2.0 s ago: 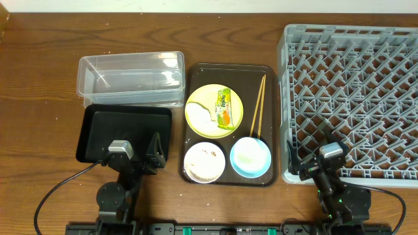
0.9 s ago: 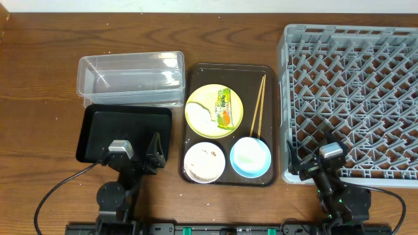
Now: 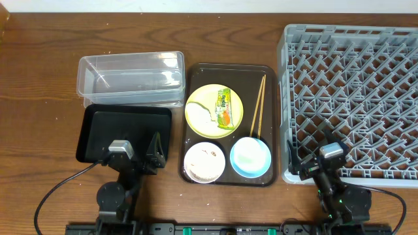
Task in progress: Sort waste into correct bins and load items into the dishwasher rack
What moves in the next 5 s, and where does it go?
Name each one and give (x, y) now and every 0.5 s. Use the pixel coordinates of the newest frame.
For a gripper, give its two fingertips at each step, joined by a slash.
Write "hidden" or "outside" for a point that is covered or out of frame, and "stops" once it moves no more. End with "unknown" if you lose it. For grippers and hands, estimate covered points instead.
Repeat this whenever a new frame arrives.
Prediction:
white cup: (249, 153) (249, 153) (249, 153) (249, 153) (249, 153) (246, 146) (230, 110) (216, 93) (215, 97) (217, 100) (219, 102)
robot's left gripper: (124, 133)/(154, 136) (133, 130)/(161, 137) (133, 114)/(162, 117) (169, 104)/(190, 106) (221, 145)/(246, 155) (239, 151)/(244, 153) (229, 112)/(230, 113) (197, 99)/(197, 99) (196, 104)/(196, 104) stops
robot's right gripper: (288, 141)/(323, 129) (277, 148)/(308, 130) (287, 134)/(321, 116) (283, 107)/(314, 94) (304, 97)/(335, 104) (302, 99)/(333, 107) (297, 96)/(325, 98) (249, 114)/(258, 79) (219, 118)/(223, 96) (229, 118)/(236, 87) (220, 120)/(224, 91)

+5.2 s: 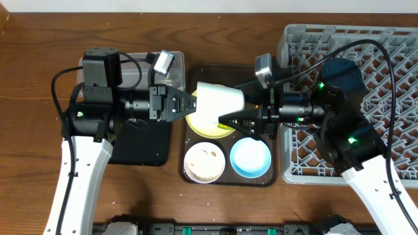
white cup: (219, 102) (268, 86) (355, 124) (349, 139) (346, 145) stops
blue bowl: (250, 158) (250, 158) (250, 158) (250, 158) (250, 158) (248, 148) (241, 122) (233, 99) (225, 107) (243, 139) (253, 157)
robot's left gripper: (198, 106)/(198, 107) (196, 97)/(200, 99) (187, 100)/(197, 99) (188, 105)/(199, 103) (210, 127)/(229, 132) (236, 150)/(247, 155) (238, 153)/(238, 154) (210, 97)/(210, 97) (202, 103)/(202, 103) (238, 142)/(238, 142) (224, 149)/(238, 154)
robot's right gripper: (220, 118)/(223, 95) (273, 95)/(284, 88) (352, 123)/(371, 135) (339, 129)/(367, 146) (319, 96)/(342, 106) (306, 98)/(327, 104) (305, 98)/(327, 103) (264, 107)/(277, 93) (260, 104)/(277, 94) (279, 95)/(305, 93) (280, 97)/(306, 96)

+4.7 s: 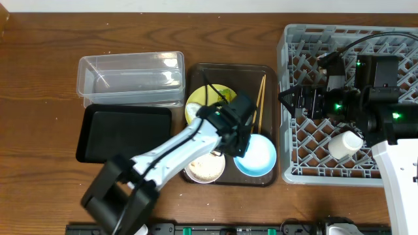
pale pink bowl: (204, 163) (204, 163) (204, 163) (200, 154) (192, 155) (168, 131) (145, 125) (147, 122) (144, 120) (147, 124) (153, 131)
leftover rice: (204, 164) (204, 164) (204, 164) (200, 155) (192, 157) (167, 133) (140, 129) (138, 145) (139, 143) stops
robot's left gripper: (240, 150)/(241, 150) (214, 138)/(230, 141) (216, 151)/(227, 151) (224, 154)/(225, 154) (215, 163)/(216, 163) (182, 122)/(183, 122) (141, 110)/(142, 110) (128, 113)/(128, 113) (126, 112)/(126, 112) (128, 115)/(128, 115) (129, 115)/(129, 115)

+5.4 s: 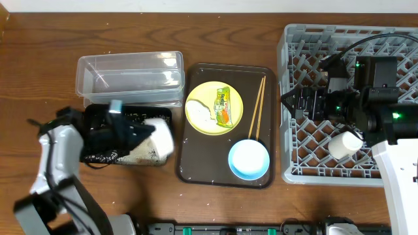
pale pink bowl: (158, 137) (190, 158) (197, 159) stops
crumpled white napkin: (200, 113) (200, 113) hidden hidden hidden hidden (144, 77) (144, 77) (144, 77) hidden (144, 77)
green snack wrapper: (223, 107) (223, 107) (223, 107) (223, 107) (223, 107) (223, 107) (223, 107) (220, 105) (204, 99) (201, 110) (202, 111)
robot's left gripper: (150, 128)/(151, 128) (202, 152)/(202, 152) (201, 133)/(216, 134) (192, 113)/(209, 116) (199, 116)/(200, 117) (149, 62)/(164, 61) (203, 86)/(223, 91) (218, 113)/(219, 113) (176, 63)/(177, 63) (164, 73)/(175, 73) (198, 98)/(215, 104)

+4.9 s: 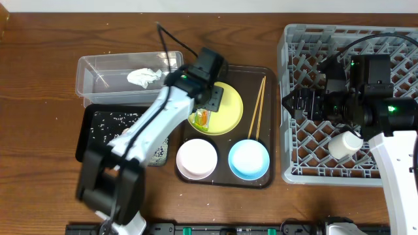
green snack wrapper: (202, 111) (202, 111) (179, 96) (153, 80) stops
robot's left gripper: (198, 91)/(216, 97) (205, 114)/(207, 115) (182, 66)/(183, 66) (166, 74)/(188, 77) (198, 94)/(220, 102) (202, 100)/(224, 106) (215, 112)/(234, 119) (181, 94)/(213, 104) (167, 85)/(204, 95) (125, 77)/(164, 89) (118, 118)/(154, 128)
robot's right gripper: (283, 101)/(313, 102) (283, 101)/(313, 102) (283, 101)/(313, 102) (283, 100)/(313, 101) (281, 100)/(311, 101) (283, 104)/(312, 105) (290, 104)/(323, 110) stops

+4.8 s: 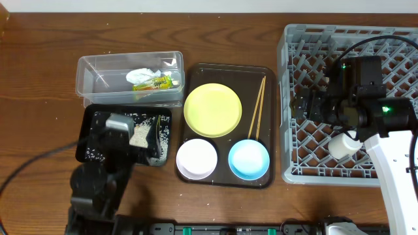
wooden chopstick: (255, 110) (255, 110) (255, 110) (255, 110) (255, 110) (255, 110) (255, 110) (255, 110) (255, 109) (262, 105) (297, 100)
robot's left gripper: (116, 107)/(154, 118) (126, 130)/(159, 139) (130, 132)/(162, 140) stops
robot's right gripper: (291, 104)/(324, 110) (291, 104)/(324, 110) (291, 104)/(324, 110) (291, 103)/(324, 109) (273, 80)/(298, 86) (229, 99)/(256, 96) (243, 99)/(258, 100) (247, 110)/(258, 112) (254, 111)/(256, 111) (266, 86)/(266, 86) (307, 90)/(307, 90)

